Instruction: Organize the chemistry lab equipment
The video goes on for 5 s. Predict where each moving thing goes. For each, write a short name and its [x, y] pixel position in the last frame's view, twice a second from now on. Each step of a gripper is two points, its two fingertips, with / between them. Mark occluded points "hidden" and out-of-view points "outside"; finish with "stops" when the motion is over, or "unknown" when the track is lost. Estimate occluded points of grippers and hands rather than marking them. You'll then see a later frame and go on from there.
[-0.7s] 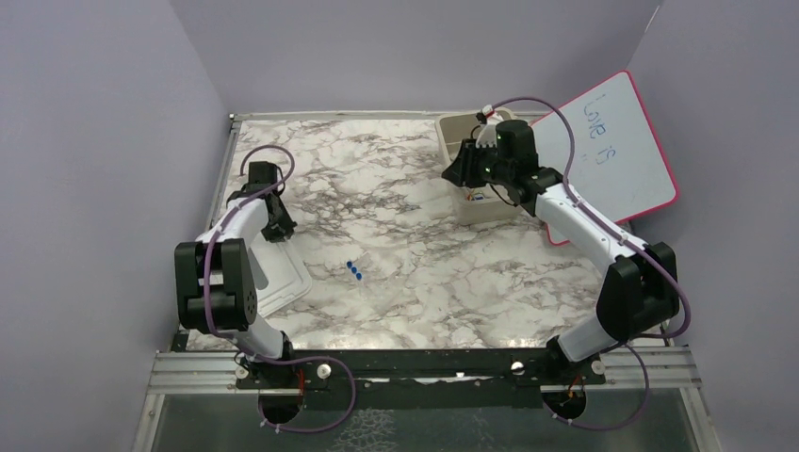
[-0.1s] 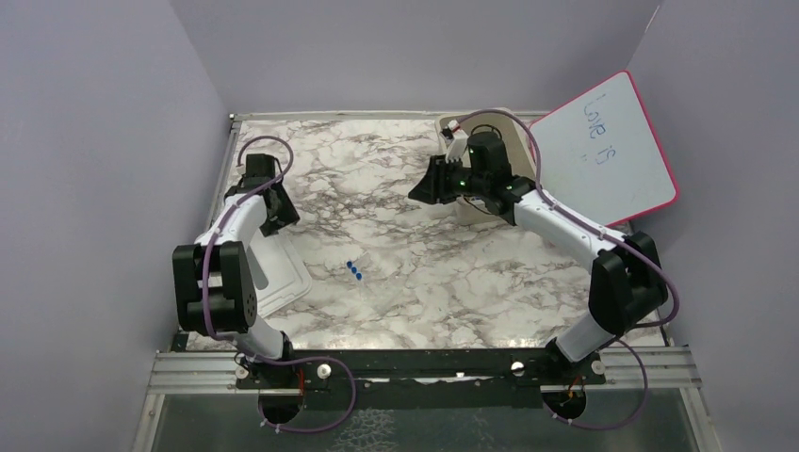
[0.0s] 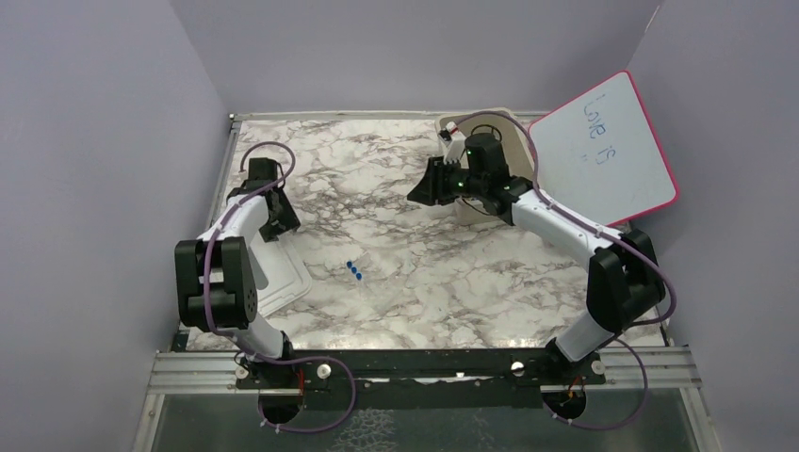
white plastic lid: [256, 262] [257, 259] [258, 256] [271, 239] [279, 233] [287, 221] [310, 178] [361, 135] [453, 115] [495, 136] [498, 144]
robot's left gripper: [278, 236]/[293, 229] [283, 243]/[289, 240] [290, 233]/[292, 232] [301, 206]/[303, 205] [309, 202]/[311, 201] [310, 195]/[311, 194] [289, 172]/[313, 155] [283, 154]/[309, 139] [367, 157]/[386, 145] [417, 168]/[435, 159] [426, 168]/[445, 161]
robot's right gripper: [409, 197]/[416, 195] [395, 208]/[402, 207] [383, 212]/[390, 210] [345, 218]/[359, 215] [312, 239]/[325, 236] [310, 238]/[313, 239] [318, 218]/[321, 219] [383, 157]/[384, 158] [482, 139]/[482, 141] [517, 159]/[517, 162] [518, 157]/[518, 164]

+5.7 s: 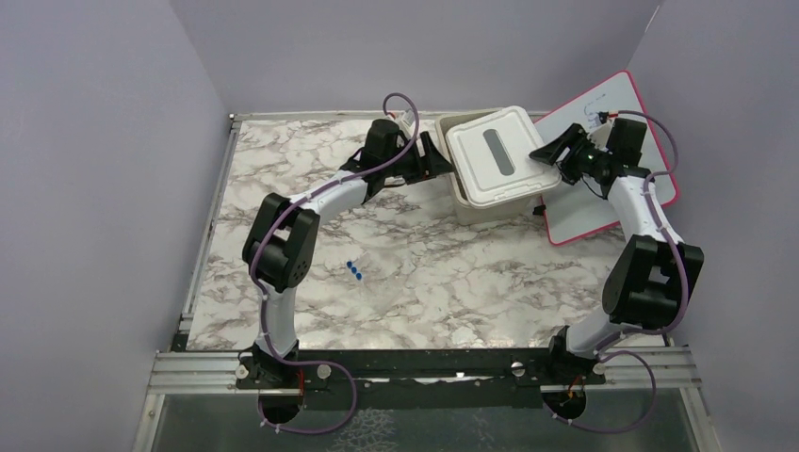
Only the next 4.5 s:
white plastic lid: [502, 155] [498, 155] [494, 156] [489, 155] [488, 154] [486, 153] [479, 152] stops
robot's left gripper: [437, 174]/[453, 168] [437, 170]/[454, 164] [439, 172]/[457, 166] [440, 171]/[457, 165] [437, 168]/[455, 161] [438, 166]/[454, 160] [417, 163]/[442, 156] [342, 139]/[376, 133] [284, 177]/[326, 176] unknown
robot's right gripper: [533, 155]/[544, 167] [538, 162]/[551, 172] [539, 167]/[544, 171] [536, 165]/[540, 168] [529, 159]/[535, 162] [525, 157]/[530, 159] [516, 157]/[525, 161] [534, 154]/[559, 164] [555, 194]/[588, 211] unknown

